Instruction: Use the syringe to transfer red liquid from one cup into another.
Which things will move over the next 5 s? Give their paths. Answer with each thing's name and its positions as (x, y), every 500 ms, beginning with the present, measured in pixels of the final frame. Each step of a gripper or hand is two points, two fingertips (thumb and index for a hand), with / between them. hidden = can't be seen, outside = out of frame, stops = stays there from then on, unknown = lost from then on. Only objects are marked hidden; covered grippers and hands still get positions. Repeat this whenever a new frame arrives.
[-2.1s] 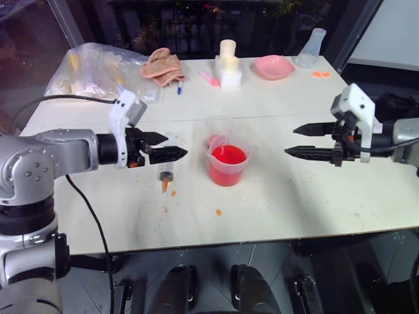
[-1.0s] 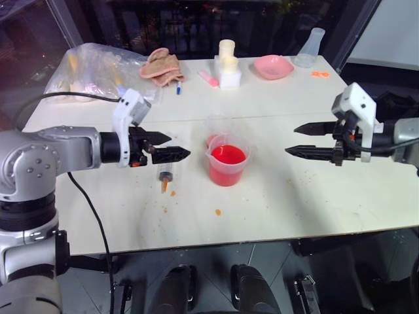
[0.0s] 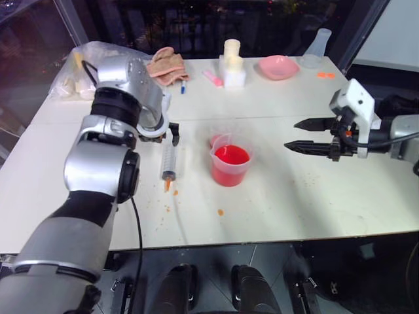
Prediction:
clear syringe with orange tip: (169, 160) (169, 160) (169, 158) (172, 151) (195, 140) (218, 129) (237, 128) (240, 129) stops
left gripper: (175, 145)/(153, 144) (179, 159)/(159, 158) (178, 155)/(159, 156) (180, 149)/(165, 150) (205, 140)/(190, 136) (231, 131)/(215, 122) (250, 130)/(235, 118) (253, 133)/(238, 120) (254, 139)/(239, 126) (255, 138)/(239, 125) (254, 135)/(239, 122)
right gripper: (283, 145)/(293, 126) (284, 146)/(294, 127) (285, 145)/(296, 126) (286, 142)/(298, 123) (288, 127)/(302, 111) (289, 112)/(305, 98) (283, 104)/(301, 92) (265, 104)/(282, 94) (245, 105)/(260, 97) (243, 102)/(250, 99) (243, 97)/(250, 93)

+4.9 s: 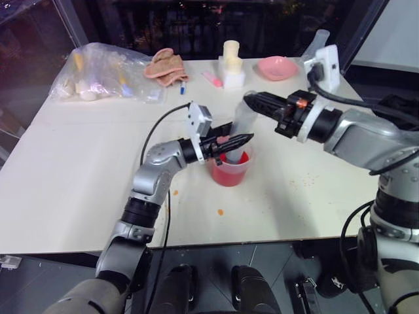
clear syringe with orange tip: (241, 130) (241, 129) (242, 127) (244, 125) (241, 118) (238, 47) (232, 63) (234, 80) (235, 90) (234, 90) (232, 93)
left gripper: (254, 135)/(239, 122) (253, 135)/(238, 123) (254, 136)/(239, 124) (255, 138)/(240, 126) (253, 126)/(238, 115) (255, 46)/(229, 43) (247, 63)/(225, 58) (247, 81)/(228, 75) (247, 92)/(229, 85) (247, 93)/(229, 86) (245, 95)/(227, 88)
right gripper: (243, 97)/(249, 94) (244, 94)/(250, 90) (245, 90)/(251, 86) (246, 83)/(253, 80) (264, 65)/(275, 61) (278, 53)/(290, 52) (259, 54)/(276, 51) (239, 53)/(262, 48) (232, 51)/(247, 46) (233, 48)/(241, 46) (229, 53)/(237, 51)

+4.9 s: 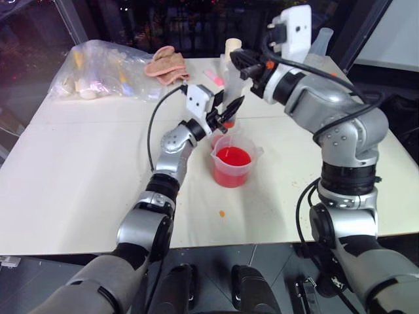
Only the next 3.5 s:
clear syringe with orange tip: (232, 93) (231, 93) (229, 93) (227, 93) (216, 57) (199, 40) (186, 93) (174, 161)
left gripper: (245, 96)/(227, 88) (244, 94)/(225, 86) (243, 92)/(223, 84) (241, 91)/(221, 83) (230, 54)/(206, 51) (211, 30)/(187, 32) (197, 84)/(176, 83) (185, 157)/(167, 150)
right gripper: (230, 53)/(237, 50) (227, 54)/(235, 51) (225, 54)/(232, 52) (223, 55)/(230, 53) (228, 73)/(235, 71) (262, 89)/(269, 88) (267, 113)/(276, 105) (263, 139)/(275, 123)
human hand: outside outside outside outside outside (355, 107)/(346, 108) (362, 113)/(355, 113) (371, 119)/(365, 118)

